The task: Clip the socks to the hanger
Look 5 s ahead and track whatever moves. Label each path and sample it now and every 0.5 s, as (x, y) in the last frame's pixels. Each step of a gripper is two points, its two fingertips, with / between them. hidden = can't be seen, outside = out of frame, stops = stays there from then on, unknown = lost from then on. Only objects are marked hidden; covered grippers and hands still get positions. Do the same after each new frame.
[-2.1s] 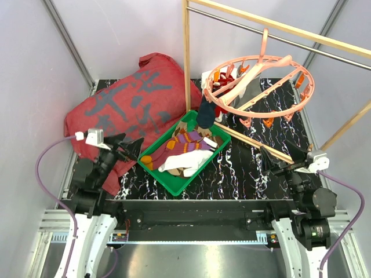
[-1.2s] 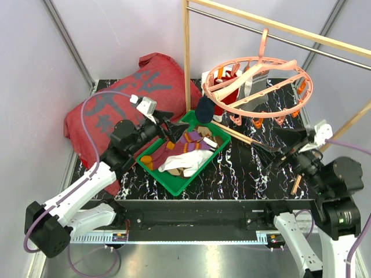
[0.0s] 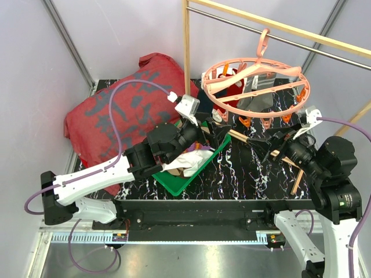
pink round clip hanger: (256, 87) (252, 84) (249, 85) (252, 86) (253, 83) (255, 80) (257, 82) (256, 83) (253, 83) (253, 82) (248, 74)
robot's left gripper: (210, 115)/(230, 125) (196, 113)/(215, 121) (180, 97)/(197, 103) (193, 90)/(208, 97) (207, 94)/(224, 105) (212, 99)/(230, 111) (217, 103)/(235, 116) (220, 104)/(238, 118) (222, 107)/(239, 121) (180, 96)/(199, 106) (192, 91)/(211, 98)
robot's right gripper: (248, 137)/(266, 129) (242, 126)/(257, 118) (237, 132)/(250, 121) (236, 143)/(241, 125) (234, 132)/(244, 117) (238, 127)/(252, 116) (237, 130)/(251, 119) (240, 132)/(254, 120) (240, 128)/(255, 115) (237, 139)/(248, 122) (231, 125)/(242, 112)

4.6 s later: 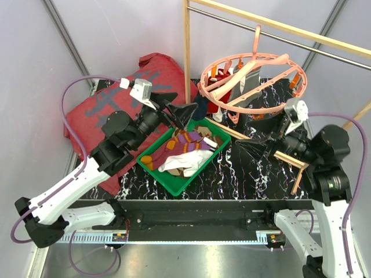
pink round clip hanger: (253, 82) (247, 73) (245, 70) (247, 72) (248, 71) (251, 72) (240, 74) (235, 74) (236, 74) (238, 74) (241, 73)
robot's left gripper: (179, 94)/(198, 104) (193, 90)/(211, 97) (205, 88)/(222, 98) (208, 92)/(226, 101) (204, 92)/(223, 102) (203, 91)/(222, 101) (192, 102)/(210, 115) (189, 137)/(205, 151) (196, 144)/(209, 155) (197, 141)/(207, 149) (200, 147)/(206, 153)
robot's right gripper: (236, 139)/(247, 122) (231, 124)/(242, 111) (235, 118)/(250, 107) (236, 120)/(251, 110) (240, 113)/(254, 102) (245, 110)/(249, 107) (242, 111)/(245, 110) (239, 112)/(242, 112) stops

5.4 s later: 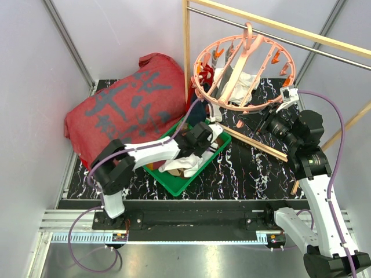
purple and maroon striped sock: (178, 150) (179, 147) (194, 142) (213, 141) (221, 138) (224, 139) (229, 139) (228, 140) (226, 138) (225, 137) (223, 136)
robot's left gripper: (202, 148)/(202, 148) (192, 136)/(192, 136) (199, 130)/(199, 131) (221, 130)/(222, 131) (229, 127)/(229, 128) (232, 129)/(232, 129) (236, 126)/(236, 126) (237, 125)/(237, 126) (234, 123)/(235, 123) (231, 120)/(231, 120) (230, 120)/(230, 121)
robot's right gripper: (239, 115)/(242, 114) (240, 115)/(243, 114) (240, 115)/(242, 115) (240, 114)/(242, 114) (240, 113)/(242, 113) (240, 112)/(242, 112) (240, 111)/(242, 111) (236, 114)/(246, 113) (248, 130)/(265, 120) (252, 120)/(274, 110) (252, 107)/(269, 99)

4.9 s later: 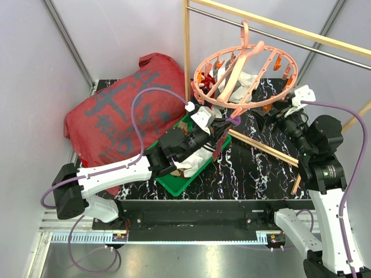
purple and maroon striped sock: (223, 136) (223, 135) (221, 134) (220, 133) (227, 150) (231, 136) (224, 140) (230, 138) (225, 140) stops
purple and maroon striped sock: hidden hidden (172, 145) (172, 145) (172, 145) (172, 145) (171, 146) (169, 148) (172, 145) (173, 145) (183, 140)
robot's left gripper: (230, 121)/(231, 121) (230, 120)/(230, 121) (226, 118)/(227, 119) (218, 101)/(228, 112) (192, 118)/(206, 135) (183, 134)/(194, 141) (188, 133)/(196, 137) (192, 139)/(192, 139) (187, 130)/(189, 132) (187, 141)/(187, 141) (183, 130)/(183, 130)
robot's right gripper: (252, 109)/(271, 100) (254, 104)/(267, 99) (258, 104)/(262, 102) (253, 111)/(257, 110) (248, 112)/(251, 111) (247, 112)/(250, 111) stops

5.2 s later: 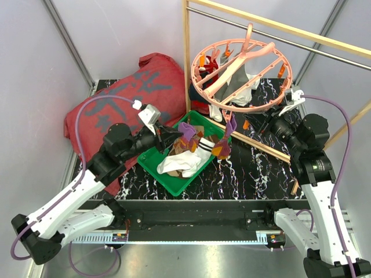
purple and maroon striped sock: (225, 139) (225, 138) (229, 139) (228, 137) (226, 138) (224, 137) (224, 136) (224, 135) (223, 134) (217, 131) (217, 131)
purple and maroon striped sock: (187, 138) (216, 161) (238, 154) (235, 150) (236, 146) (238, 145) (238, 146) (238, 145) (235, 142) (229, 138) (228, 138)
robot's left gripper: (183, 132)/(183, 132) (223, 149)/(223, 149) (239, 148)/(239, 148) (237, 138)/(237, 138) (238, 136)/(238, 136) (241, 134)/(241, 134) (242, 133)/(242, 133) (242, 133)/(242, 133) (236, 127)/(236, 127) (229, 124)/(229, 124) (230, 125)/(230, 125)
robot's right gripper: (245, 114)/(248, 113) (244, 113)/(247, 112) (245, 113)/(247, 113) (245, 114)/(248, 113) (245, 114)/(247, 113) (242, 115)/(245, 114) (241, 116)/(244, 114) (237, 120)/(245, 115) (244, 128)/(260, 118) (249, 121)/(267, 114) (242, 115)/(258, 108)

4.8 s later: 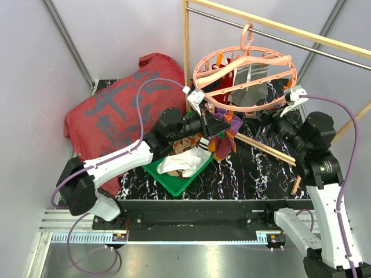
pink round clip hanger: (244, 79) (240, 77) (238, 75) (238, 75) (237, 74) (234, 73) (239, 73) (251, 73) stops
robot's left gripper: (230, 125)/(230, 125) (230, 126)/(230, 126) (230, 125)/(230, 125) (231, 127)/(231, 127) (232, 128)/(232, 128) (233, 128)/(233, 128) (230, 122)/(231, 123) (228, 118)/(236, 125) (186, 124)/(201, 133) (200, 142)/(208, 145) (206, 145)/(211, 147)
robot's right gripper: (243, 117)/(260, 110) (241, 112)/(256, 105) (241, 110)/(255, 104) (241, 111)/(255, 104) (242, 109)/(257, 102) (246, 106)/(254, 102) (251, 106)/(254, 105) (254, 111)/(257, 110) stops

